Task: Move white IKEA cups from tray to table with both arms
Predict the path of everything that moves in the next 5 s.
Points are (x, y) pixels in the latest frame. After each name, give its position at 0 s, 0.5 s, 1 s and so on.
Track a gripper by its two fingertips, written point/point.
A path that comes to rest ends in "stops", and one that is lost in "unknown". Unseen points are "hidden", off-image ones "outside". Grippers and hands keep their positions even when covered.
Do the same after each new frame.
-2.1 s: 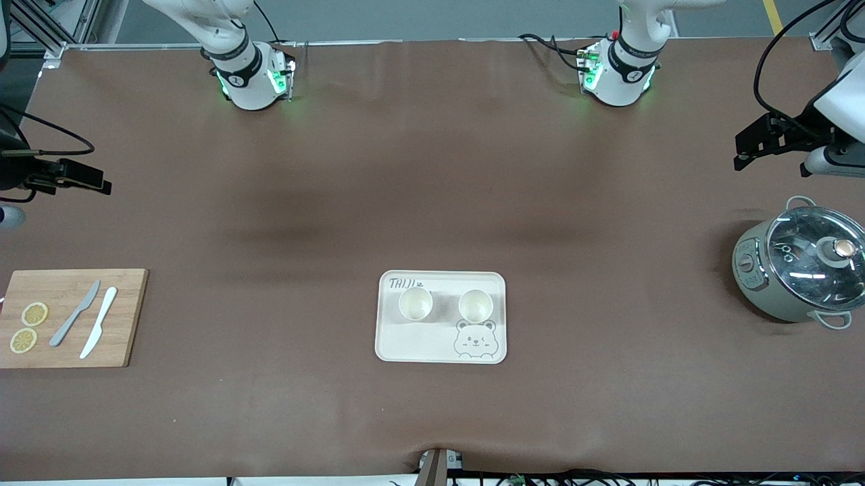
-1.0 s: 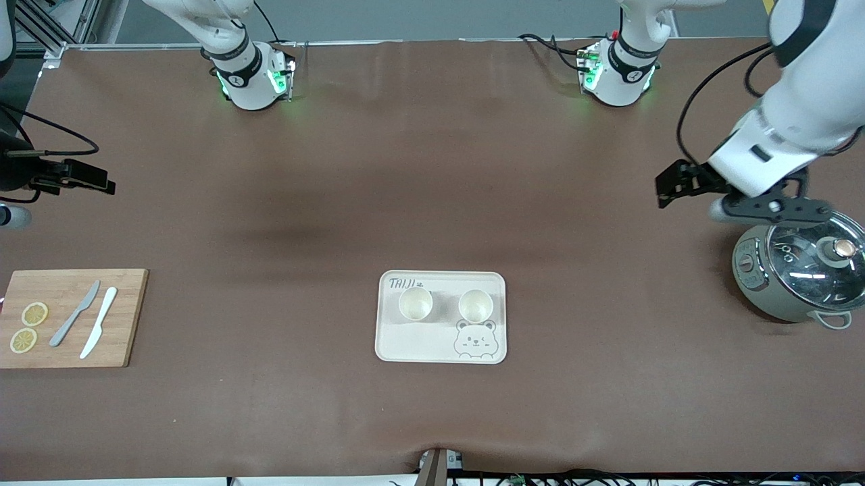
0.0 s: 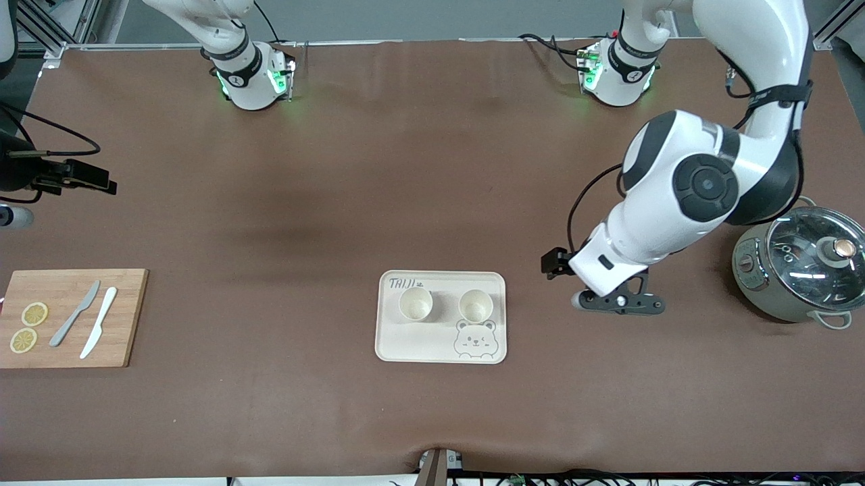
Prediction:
white cup: (476, 305) (476, 305) (476, 305) (476, 305) (476, 305) (476, 305) (476, 305) (477, 305) (481, 304) (485, 303) (503, 299)
robot's left gripper: (550, 275)/(596, 279) (497, 292)/(542, 295) (487, 308)/(527, 308) (473, 306)/(512, 307) (470, 309)/(508, 310) (475, 309)/(512, 310) (476, 310)/(513, 310) (479, 311)/(508, 312) (493, 312)/(495, 312) (498, 313)/(499, 313) (516, 304)/(518, 304)
robot's right gripper: (64, 190)/(114, 189) (109, 202)/(160, 205) (223, 235)/(266, 246) (295, 261)/(333, 277) (348, 276)/(383, 289) (366, 278)/(401, 289) (377, 282)/(411, 293) (377, 286)/(411, 296) (378, 288)/(412, 299) (384, 289)/(417, 300) (386, 291)/(419, 301)

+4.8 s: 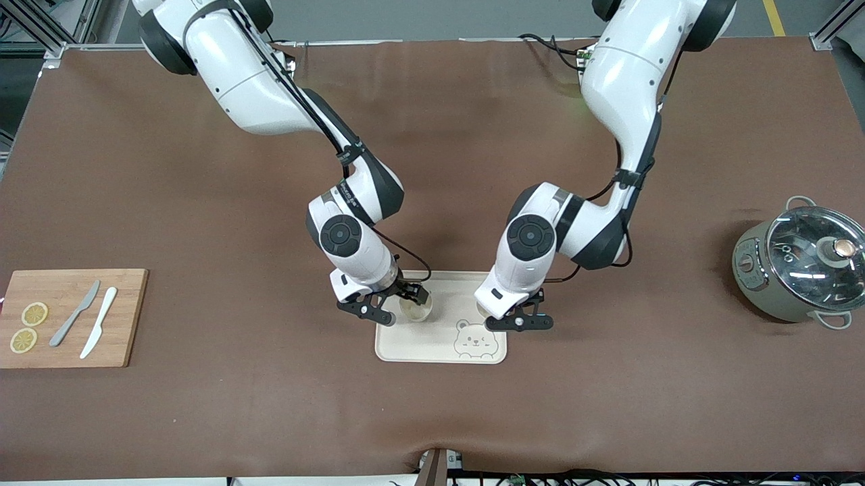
white cup: (415, 304) (415, 304) (415, 304) (415, 301) (414, 300) (408, 293) (347, 271) (273, 250) (197, 251) (189, 261) (194, 270)
white cup: (492, 301) (522, 296) (558, 276) (567, 254) (575, 240) (595, 234) (595, 227) (594, 221) stops
robot's left gripper: (507, 307)/(509, 307) (535, 301)/(537, 301) (572, 281)/(574, 281) (580, 260)/(582, 260) (587, 247)/(589, 247) (607, 241)/(609, 242) (606, 232)/(608, 232) stops
robot's right gripper: (386, 291)/(419, 301) (387, 292)/(420, 302) (397, 297)/(413, 301) (402, 299)/(408, 301) (405, 300)/(407, 300) (400, 294)/(401, 294) (344, 271)/(346, 271) (257, 250)/(259, 250) (173, 255)/(175, 254) (176, 267)/(178, 267) (177, 278)/(179, 278)

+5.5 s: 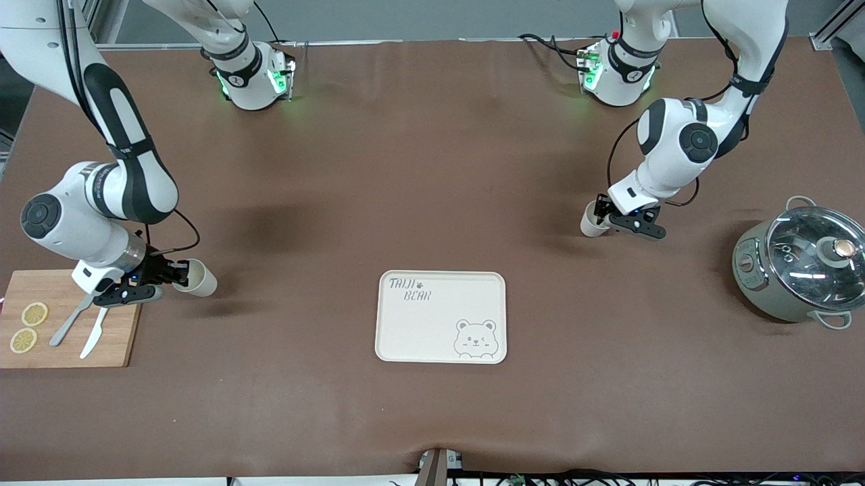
robot's left gripper: (599, 222)/(616, 228) (596, 215)/(629, 226) (608, 199)/(644, 209) (630, 203)/(670, 212) (673, 223)/(715, 228) (689, 212)/(736, 217) (680, 189)/(736, 199) (693, 177)/(752, 186) (704, 174)/(764, 181) (702, 162)/(760, 171) (698, 162)/(754, 171)
robot's right gripper: (184, 284)/(185, 283) (189, 289)/(190, 288) (190, 290)/(191, 290) (190, 290)/(192, 290) (190, 291)/(191, 291) (180, 293)/(201, 289) (166, 292)/(201, 285) (102, 276)/(144, 265) (80, 235)/(129, 229) (39, 151)/(95, 147) (40, 153)/(94, 156)

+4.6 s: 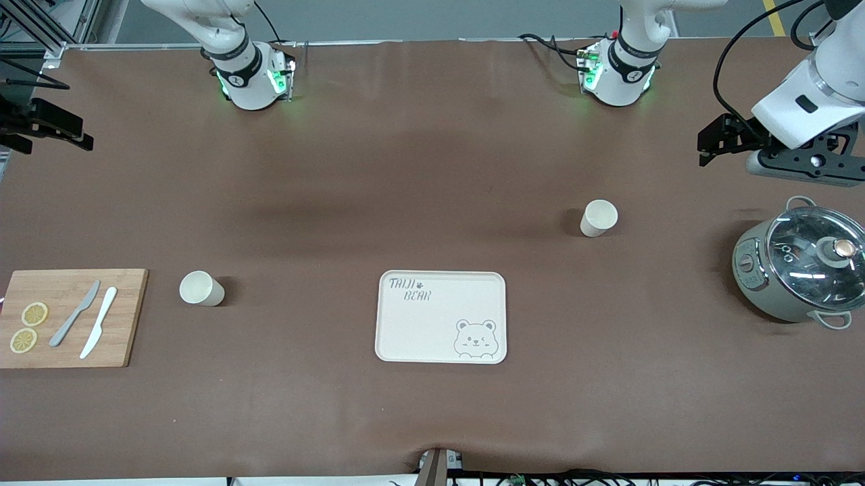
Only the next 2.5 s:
robot's right gripper: (35, 149)/(91, 146) (32, 155)/(86, 158) (30, 157)/(84, 161) (44, 159)/(97, 162) stops

